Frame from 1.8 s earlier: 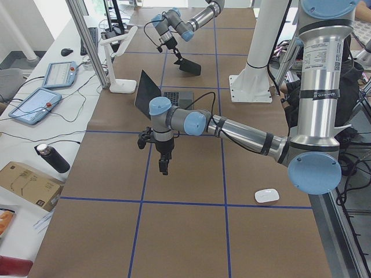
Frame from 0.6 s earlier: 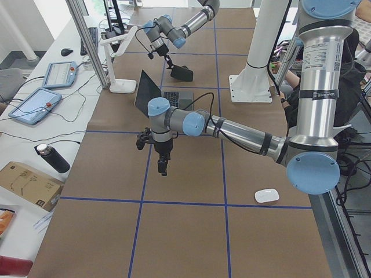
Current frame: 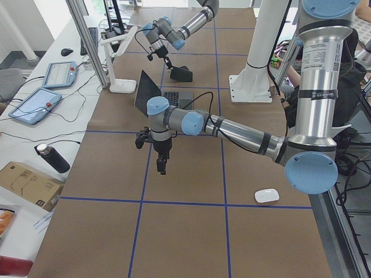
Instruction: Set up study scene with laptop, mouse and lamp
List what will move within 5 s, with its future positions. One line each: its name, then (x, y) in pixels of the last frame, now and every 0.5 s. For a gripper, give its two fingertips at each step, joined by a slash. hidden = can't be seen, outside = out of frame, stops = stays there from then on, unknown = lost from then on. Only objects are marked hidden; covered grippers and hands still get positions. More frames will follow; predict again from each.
robot's right gripper: (174, 73)/(174, 73) (174, 74)/(174, 74) (174, 74)/(174, 74) (173, 75)/(173, 75) (173, 75)/(173, 75) (173, 75)/(173, 75) (172, 76)/(172, 76) (171, 77)/(171, 77) (171, 77)/(171, 77) (170, 78)/(170, 75) (168, 77)/(168, 74)

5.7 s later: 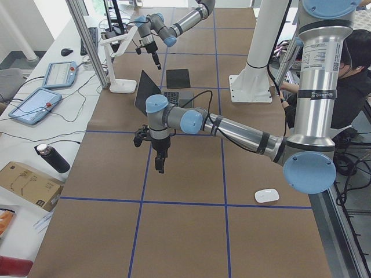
robot's left gripper: (161, 172)/(165, 158) (161, 171)/(165, 156) (168, 171)/(172, 156) (186, 192)/(187, 175) (206, 198)/(203, 180) (225, 195)/(221, 178) (239, 198)/(235, 180) (243, 198)/(238, 181) (249, 192)/(244, 176) (253, 195)/(248, 179) (256, 198)/(251, 181)
robot's right gripper: (161, 70)/(160, 67) (159, 59)/(159, 56) (160, 42)/(162, 39) (166, 33)/(168, 28) (170, 30)/(172, 26) (170, 30)/(171, 26) (170, 30)/(171, 25) (171, 30)/(172, 25) (177, 28)/(178, 24) (181, 27)/(182, 23) (184, 27)/(185, 22)

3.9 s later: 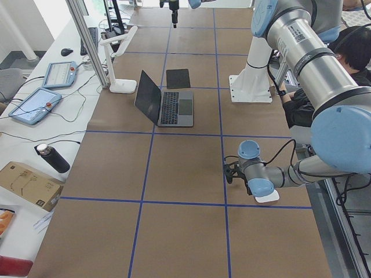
robot's left gripper: (248, 193)/(243, 177) (252, 194)/(248, 178) (255, 198)/(250, 181) (259, 198)/(255, 181) (264, 197)/(259, 180) (265, 199)/(260, 183) (266, 203)/(261, 186) (265, 201)/(261, 184) (266, 201)/(262, 185) (267, 202)/(263, 186) (269, 202)/(265, 186)
robot's right gripper: (176, 29)/(177, 24) (180, 28)/(181, 23) (184, 27)/(185, 22) stops

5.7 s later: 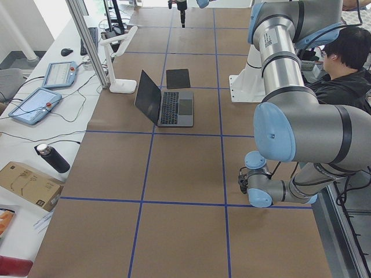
robot's left gripper: (269, 203)/(265, 186) (270, 204)/(266, 187) (270, 203)/(266, 189) (270, 203)/(267, 190) (270, 201)/(267, 190) (270, 199)/(267, 188) (271, 196)/(268, 185) (272, 194)/(269, 182) (274, 191)/(271, 180) (274, 189)/(270, 178) (271, 188)/(268, 176)

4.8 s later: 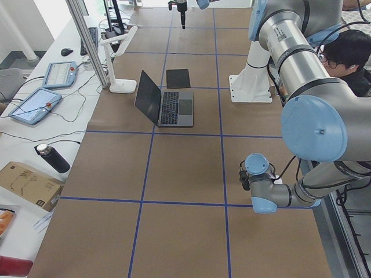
white computer mouse: (271, 181) (264, 177) hidden hidden hidden hidden hidden hidden hidden (142, 137) (153, 121)
robot's left gripper: (273, 189)/(269, 177) (267, 185)/(264, 173) (255, 175)/(252, 164) (245, 165)/(242, 154) (228, 152)/(224, 141) (216, 148)/(213, 136) (200, 154)/(200, 142) (183, 163)/(184, 150) (164, 163)/(165, 150) (149, 149)/(149, 137) (147, 120)/(147, 109)

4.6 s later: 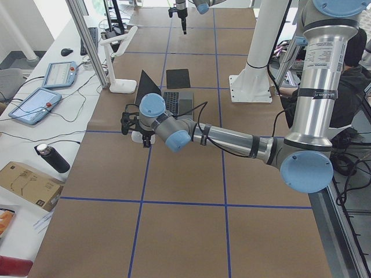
white computer mouse: (142, 137) (156, 116) (170, 94) (180, 80) (186, 74) (184, 73) (181, 74) (180, 75) (179, 76) (178, 77) (176, 79)
robot's left gripper: (145, 144)/(146, 132) (151, 114)/(151, 103) (172, 96)/(170, 87) (189, 85)/(187, 78) (191, 79)/(189, 73) (186, 77)/(184, 72) (183, 77)/(183, 72) (182, 79)/(181, 74) (181, 80)/(180, 75) (179, 81)/(179, 76) (179, 81)/(178, 73)
robot's right gripper: (186, 35)/(186, 29) (186, 34)/(186, 28) (184, 30)/(184, 24) (185, 21)/(185, 15) (191, 10)/(191, 5) (195, 6)/(195, 1) stops

